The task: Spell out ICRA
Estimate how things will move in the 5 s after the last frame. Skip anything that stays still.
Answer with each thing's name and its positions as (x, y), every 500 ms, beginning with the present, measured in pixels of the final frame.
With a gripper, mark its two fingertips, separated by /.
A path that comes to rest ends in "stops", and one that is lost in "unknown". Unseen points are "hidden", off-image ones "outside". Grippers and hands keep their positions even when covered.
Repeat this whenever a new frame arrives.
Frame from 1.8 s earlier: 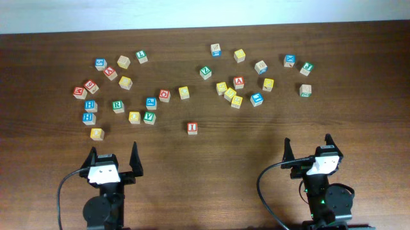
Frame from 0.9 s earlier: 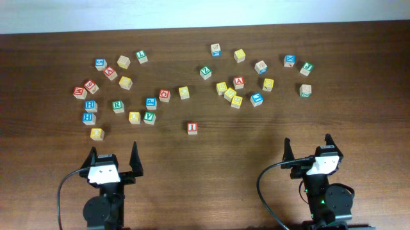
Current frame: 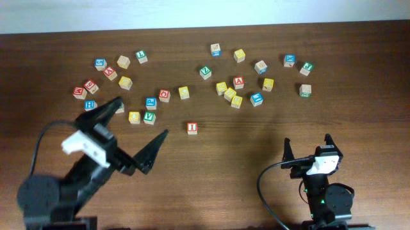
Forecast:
red letter I block: (192, 128) (192, 128) (192, 128) hidden hidden hidden (186, 142) (172, 144) (158, 147) (150, 148) (163, 147)
robot's left gripper: (116, 99)/(156, 125) (169, 111)/(200, 111) (179, 122)/(207, 121) (185, 128)/(201, 127) (186, 127)/(196, 126) (190, 129)/(197, 129) (182, 141)/(189, 141) (161, 145)/(168, 144) (164, 154)/(170, 153) (144, 156)/(152, 154) (167, 150)/(174, 149)

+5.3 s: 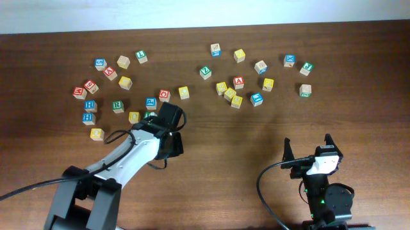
robot's left gripper: (165, 152)/(172, 150) (173, 150)/(181, 149) (176, 149)/(183, 148) (174, 146)/(182, 145) (164, 137)/(189, 134) (138, 117)/(169, 107) (153, 117)/(184, 111) (112, 110)/(142, 96) (146, 82)/(175, 73) (169, 79)/(195, 73) (177, 92)/(195, 88)

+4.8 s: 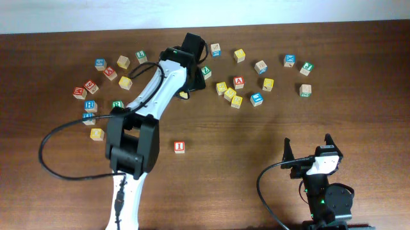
yellow letter C block: (184, 93) (184, 93) (186, 94) (189, 96) (192, 96) hidden hidden hidden (197, 127) (195, 137) (193, 144)
robot's left gripper: (176, 89)/(197, 84) (178, 94)/(192, 91) (181, 93)/(188, 92) (185, 96)/(193, 95) (182, 91)/(198, 89) (186, 97)/(198, 95) (187, 95)/(197, 94) (188, 96)/(195, 95) (192, 118)/(199, 117) (197, 145)/(204, 145) (189, 144)/(196, 144)

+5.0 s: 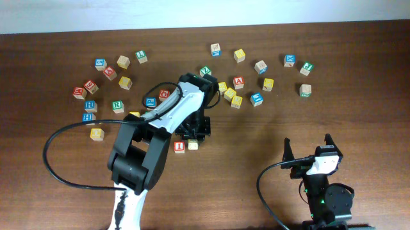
robot's left gripper: (189, 144)/(196, 144) (189, 148)/(196, 148) (187, 149)/(199, 149) (189, 131)/(202, 131) (195, 114)/(195, 114) (195, 139)/(195, 139) (192, 137)/(192, 137) (190, 139)/(190, 139) (188, 141)/(188, 141) (184, 104)/(184, 104) (126, 88)/(126, 88)

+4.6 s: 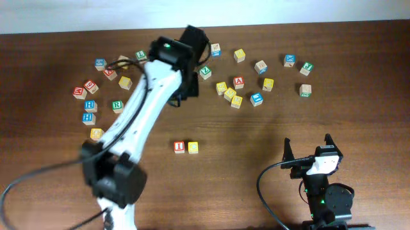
robot's left gripper: (179, 97)/(179, 97) (114, 90)/(114, 90) (117, 98)/(125, 95) (108, 101)/(139, 86) (121, 102)/(148, 92) (125, 98)/(154, 86) (92, 106)/(119, 88) (102, 95)/(126, 76) (103, 106)/(128, 99) (113, 106)/(126, 103) (114, 108)/(125, 106)

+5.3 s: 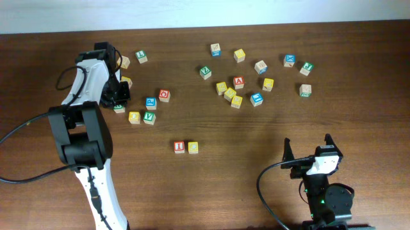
green letter R block: (119, 107) (119, 109) (131, 85) (158, 102) (184, 120) (209, 136) hidden hidden hidden hidden (209, 145)
robot's left gripper: (116, 108)/(124, 107) (117, 110)/(122, 109) (131, 85)/(136, 83) (215, 108)/(220, 109) (207, 119)/(213, 119) (203, 136)/(209, 135) (204, 139)/(209, 138) (205, 148)/(210, 147) (203, 146)/(208, 146) (203, 144)/(213, 144) (207, 116)/(207, 116)

